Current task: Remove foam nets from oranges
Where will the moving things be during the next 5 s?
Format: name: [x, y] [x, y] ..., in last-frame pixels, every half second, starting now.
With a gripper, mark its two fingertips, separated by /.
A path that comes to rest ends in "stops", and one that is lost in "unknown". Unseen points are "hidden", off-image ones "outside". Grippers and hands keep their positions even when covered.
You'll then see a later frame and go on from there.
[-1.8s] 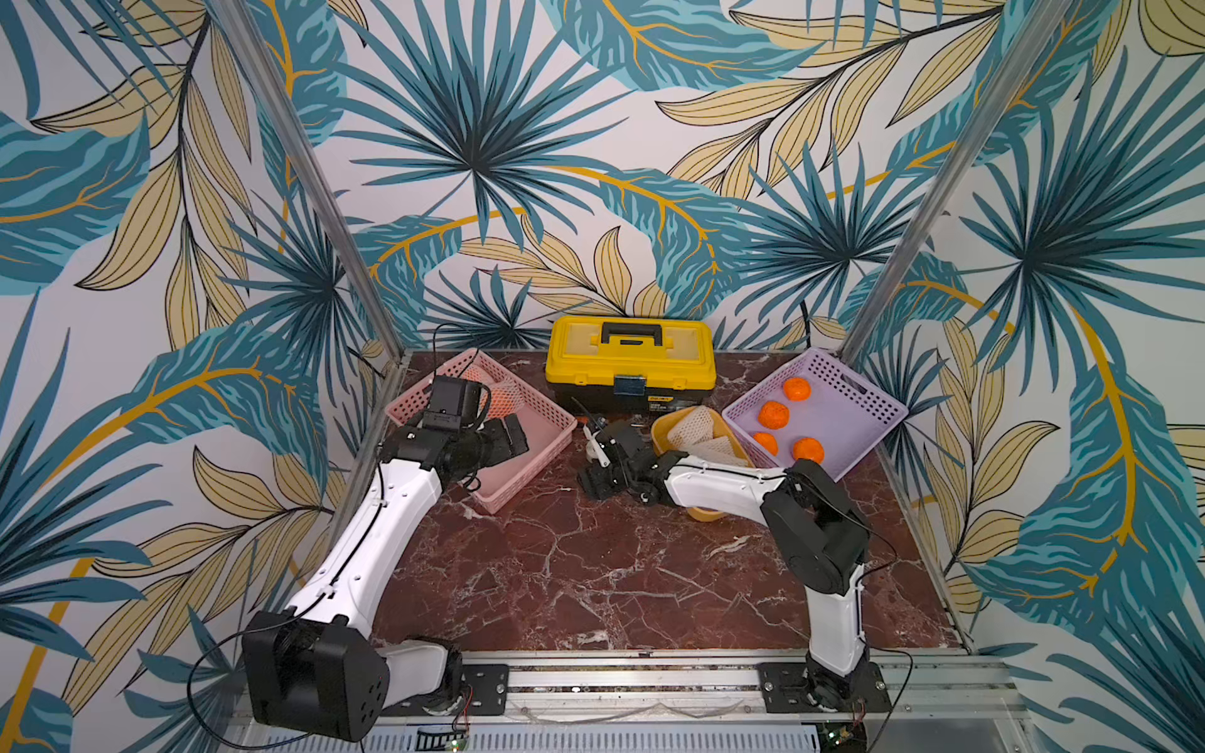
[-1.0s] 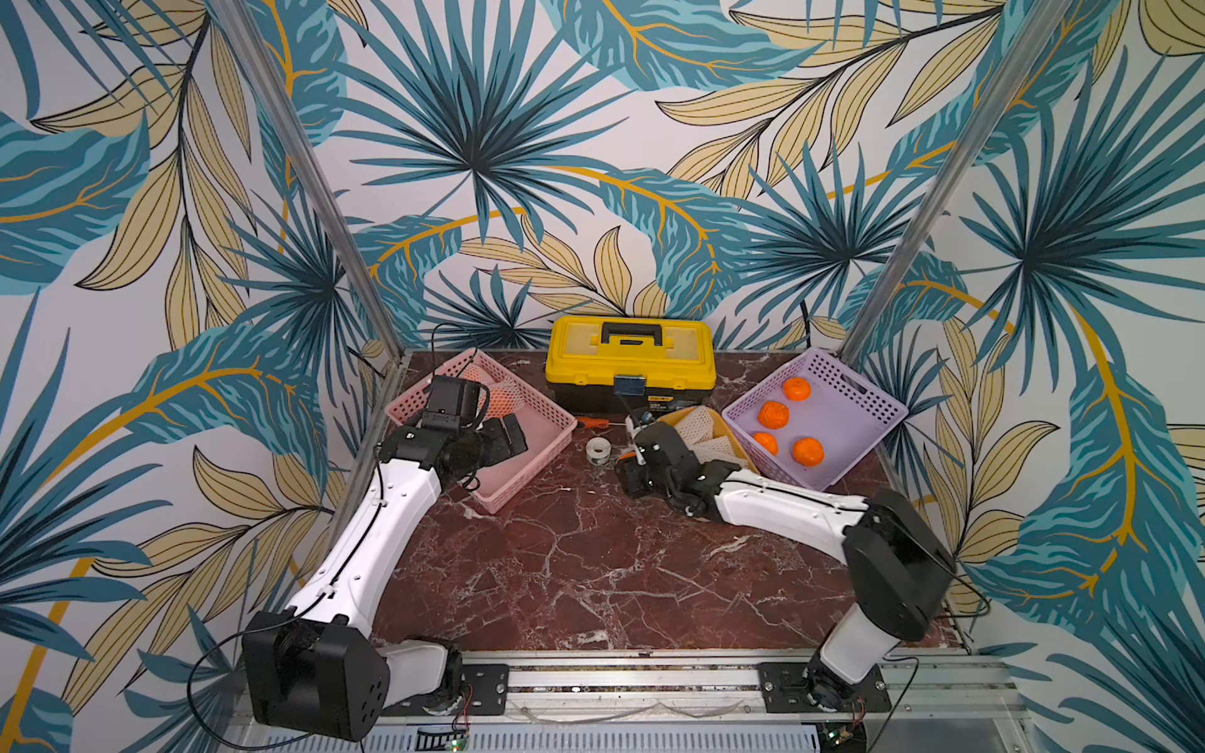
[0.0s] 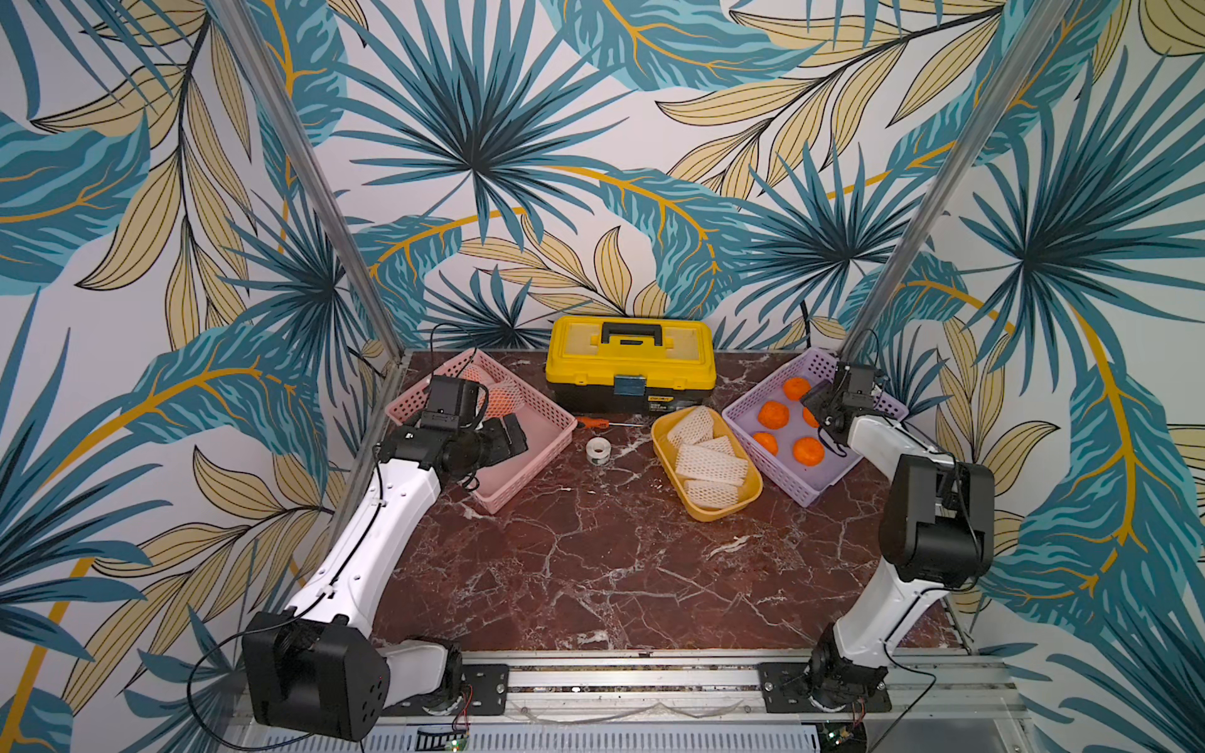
small orange: [813, 412] [800, 405] [787, 398] stops
large orange: [495, 403] hidden hidden [495, 403] [495, 403] [496, 404] [495, 402] [486, 390] hidden [589, 533] [594, 536]
white foam net: [497, 401] hidden hidden [497, 401] [497, 401] [497, 403] [495, 402] [504, 402] [574, 469] [589, 532] [595, 537]
robot's left gripper: [477, 458]/[523, 437] [474, 457]/[520, 436] [466, 451]/[512, 427] [477, 396]/[518, 377] [475, 400]/[514, 383] [480, 416]/[514, 401] [486, 418]/[508, 403] [484, 398]/[509, 381] [563, 486]/[594, 481] [571, 535]/[603, 538] [578, 533]/[626, 538]
robot's right gripper: [814, 395]/[836, 421] [817, 391]/[842, 424] [630, 441]/[662, 433] [592, 498]/[623, 474] [592, 499]/[623, 476] [593, 498]/[624, 475] [594, 496]/[627, 473] [604, 490]/[639, 470] [648, 460]/[688, 454] [660, 453]/[700, 452] [664, 458]/[701, 459]

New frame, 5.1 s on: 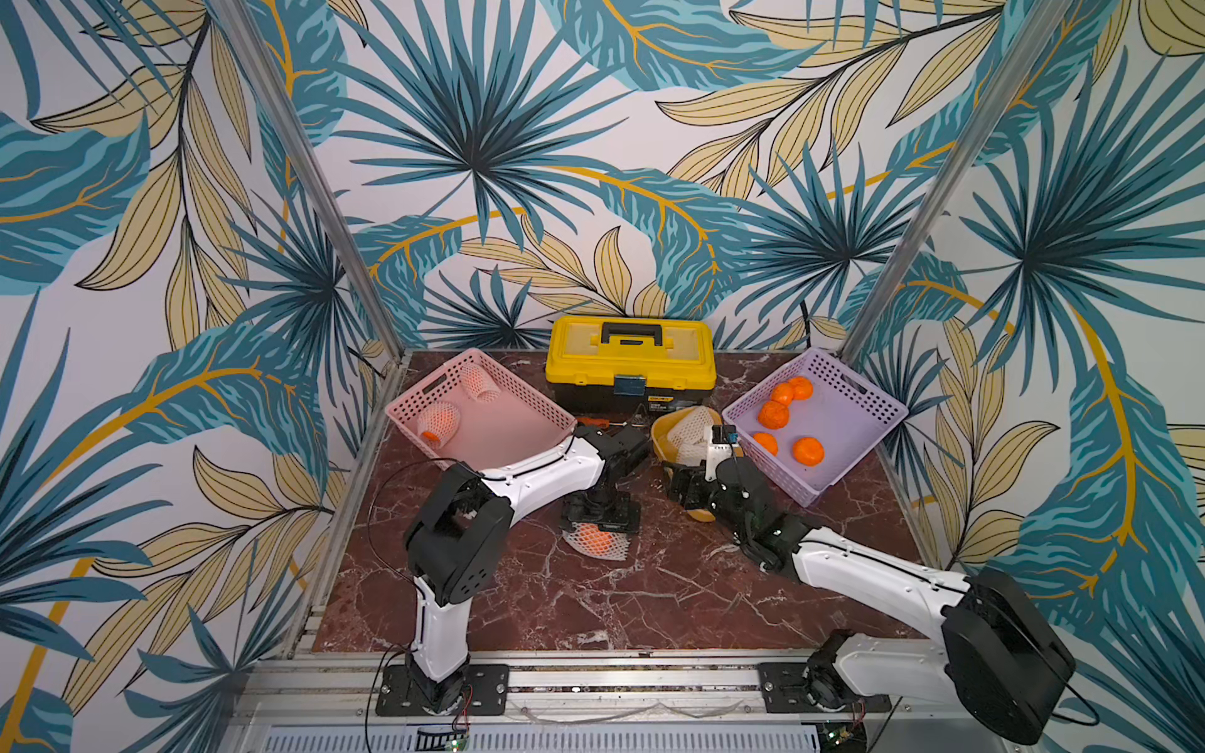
large orange: [595, 537] [593, 537] [593, 539] [599, 544] [605, 544] [613, 540] [622, 532] [633, 538] stops
white foam net: [597, 538] [595, 537] [593, 539] [595, 544] [598, 542] [607, 534] [622, 522] [627, 523] stops
robot's left gripper: [579, 533]/[628, 537] [569, 506]/[618, 498] [507, 496]/[545, 462] [474, 518]/[501, 472] [476, 531]/[500, 484] [540, 530]/[567, 496] [585, 535]/[613, 512] [603, 522]/[630, 490] [609, 526]/[634, 490] [618, 518]/[623, 510] [620, 507]/[622, 504]
robot's right gripper: [663, 464]/[700, 464] [643, 495]/[676, 482] [570, 526]/[600, 488] [558, 549]/[580, 507] [573, 531]/[582, 516] [601, 509]/[608, 505] [623, 498]/[625, 497] [624, 495]/[626, 494] [617, 512]/[621, 508] [613, 526]/[632, 504] [620, 544]/[645, 513]

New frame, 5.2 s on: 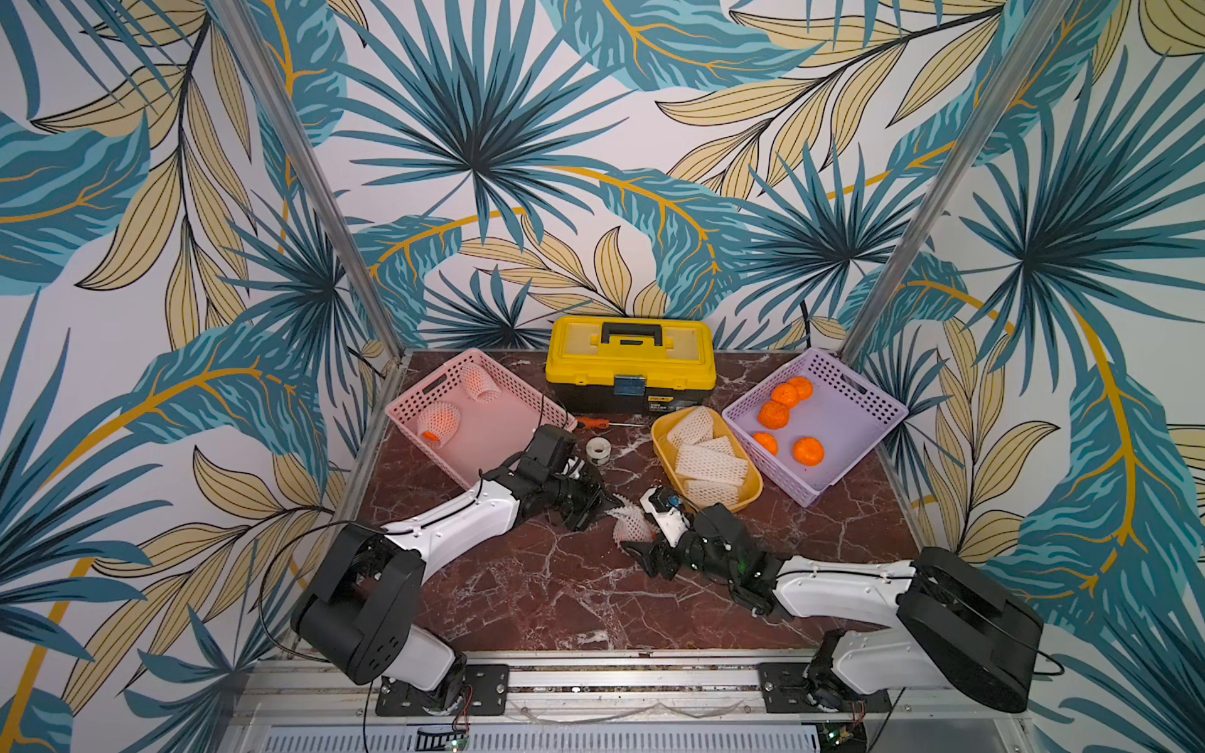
white foam net: [633, 525] [640, 506] [702, 452] [699, 431] stops
robot's left gripper: [621, 508]/[623, 505] [623, 509]/[648, 477] [603, 470]/[634, 441] [603, 473]/[637, 452] [596, 505]/[637, 486] [598, 510]/[639, 491] [597, 505]/[638, 486] [594, 502]/[636, 484] [590, 501]/[632, 482] [585, 499]/[625, 478] [559, 484]/[599, 460]
robot's right gripper: [622, 544]/[644, 518] [638, 510]/[642, 506] [694, 461]/[701, 459] [686, 432]/[692, 438] [688, 424]/[696, 437] [696, 428]/[713, 446] [714, 428]/[728, 440] [704, 416]/[706, 418] [706, 435]/[714, 439] [710, 431]/[725, 439] [627, 507]/[657, 489]

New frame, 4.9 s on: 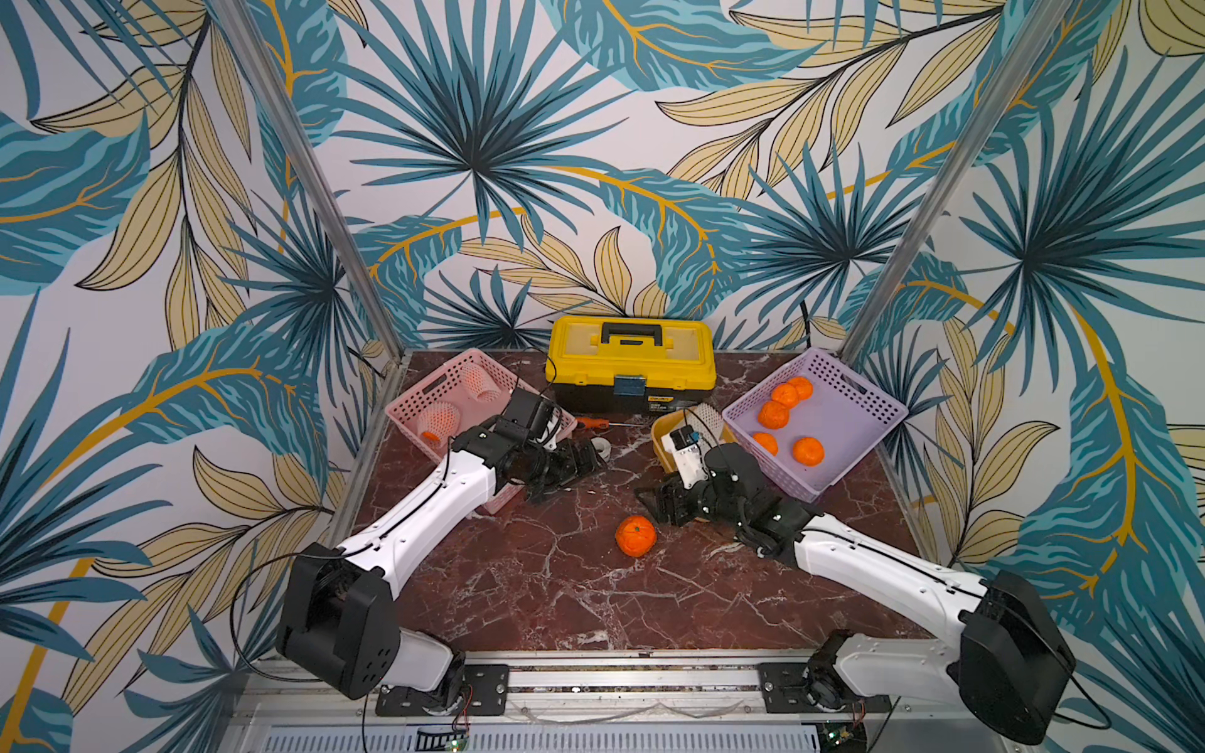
large orange: [635, 537] [631, 533] [636, 533] [671, 476] [767, 426] [809, 405] stops
robot's left gripper: [565, 490]/[605, 467] [524, 462]/[564, 437] [489, 450]/[533, 429] [489, 458]/[533, 436] [487, 455]/[531, 434] [486, 457]/[530, 436] [481, 456]/[525, 433] [480, 455]/[523, 432] [458, 451]/[504, 428] [458, 413]/[500, 385] [470, 398]/[500, 375]
robot's right gripper: [636, 492]/[663, 479] [616, 551]/[651, 521] [626, 546]/[651, 529] [646, 488]/[674, 480] [755, 415]/[777, 433] [807, 392]/[827, 415] [809, 387]/[838, 418] [830, 359]/[856, 394] [689, 406]/[721, 414] [582, 506]/[617, 480] [583, 501]/[618, 475]

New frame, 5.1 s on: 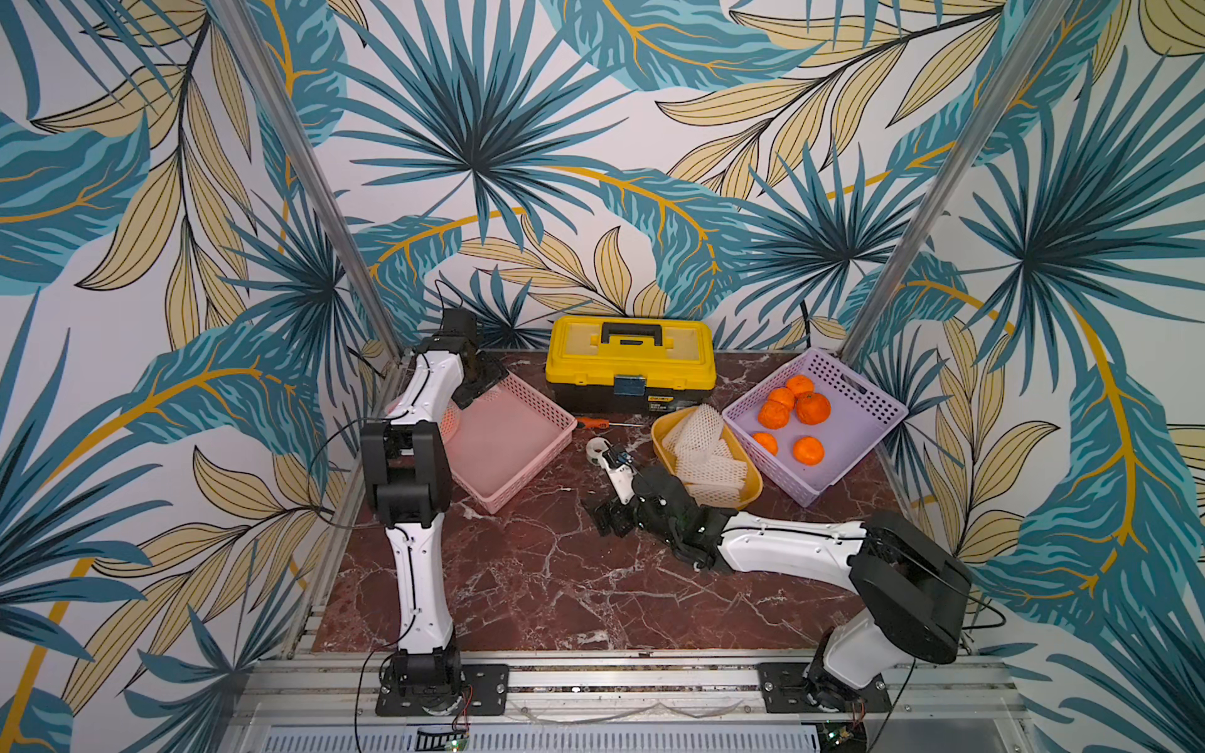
small orange: hidden hidden hidden [480, 384] hidden hidden hidden [597, 507] [617, 524] [625, 520] [618, 508]
white foam net: hidden hidden hidden [480, 384] hidden hidden [537, 427] [599, 506] [618, 522] [625, 521] [618, 510]
robot's left gripper: [471, 398]/[499, 376] [463, 396]/[492, 377] [460, 395]/[485, 376] [468, 386]/[487, 369] [470, 393]/[490, 374] [479, 389]/[492, 376] [538, 416]/[550, 398] [596, 521]/[611, 500] [618, 543]/[637, 518] [621, 540]/[647, 507] [609, 530]/[640, 494]
robot's right gripper: [583, 501]/[618, 475] [583, 501]/[618, 475] [581, 502]/[616, 475] [582, 506]/[616, 479] [588, 501]/[623, 474] [592, 497]/[628, 469] [598, 490]/[636, 464] [623, 480]/[663, 461] [637, 521]/[675, 504] [632, 542]/[667, 527] [623, 533]/[660, 519]

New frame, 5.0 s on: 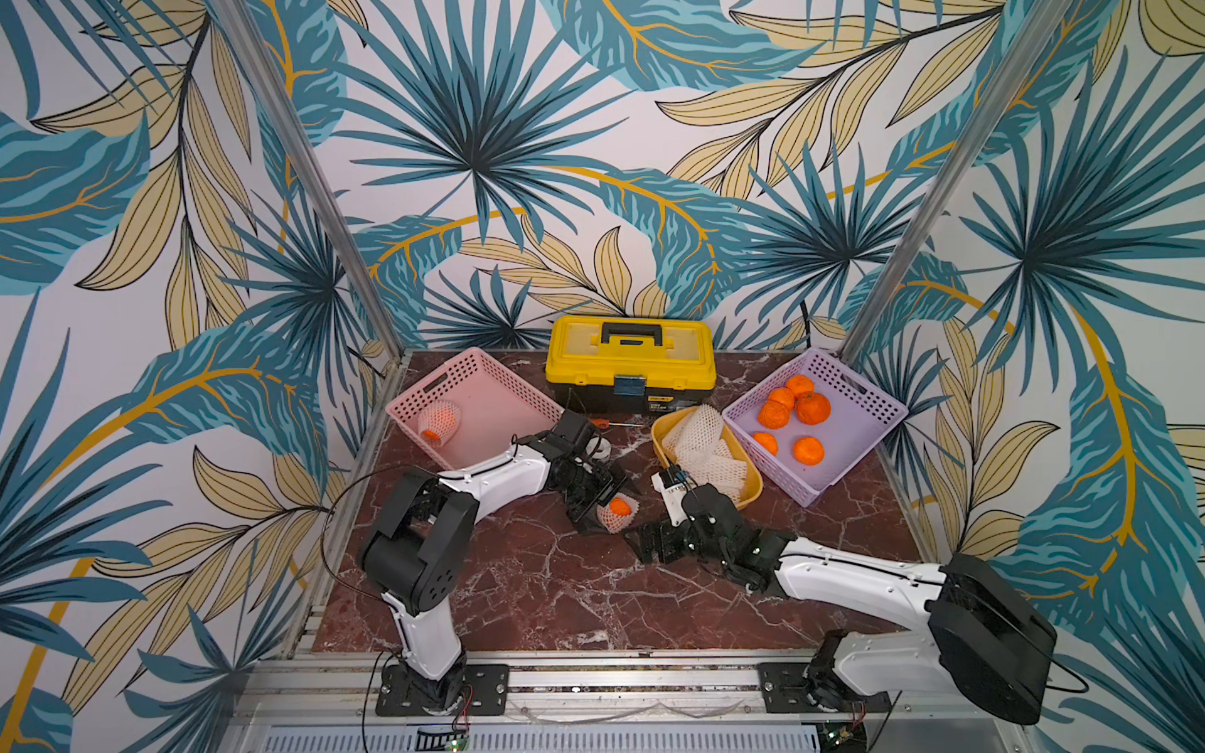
white foam net: [618, 510] [612, 514] [614, 512] [611, 509] [609, 507] [610, 509] [618, 510] [639, 498] [678, 481] [711, 468] [715, 472]
robot's left gripper: [609, 530]/[640, 494] [594, 520]/[628, 484] [590, 516]/[624, 481] [580, 499]/[607, 468] [591, 516]/[621, 476] [604, 522]/[624, 496] [613, 507]/[618, 500] [622, 498]/[628, 489] [619, 482]/[650, 445] [585, 436]/[617, 408] [571, 473]/[608, 447]
robot's right gripper: [623, 533]/[660, 519] [609, 522]/[647, 507] [605, 519]/[640, 506] [612, 507]/[622, 504] [614, 501]/[615, 501] [610, 511]/[616, 507] [611, 512]/[624, 502] [623, 515]/[648, 498] [659, 484]/[662, 482] [706, 480]/[713, 482] [709, 475]/[731, 491]

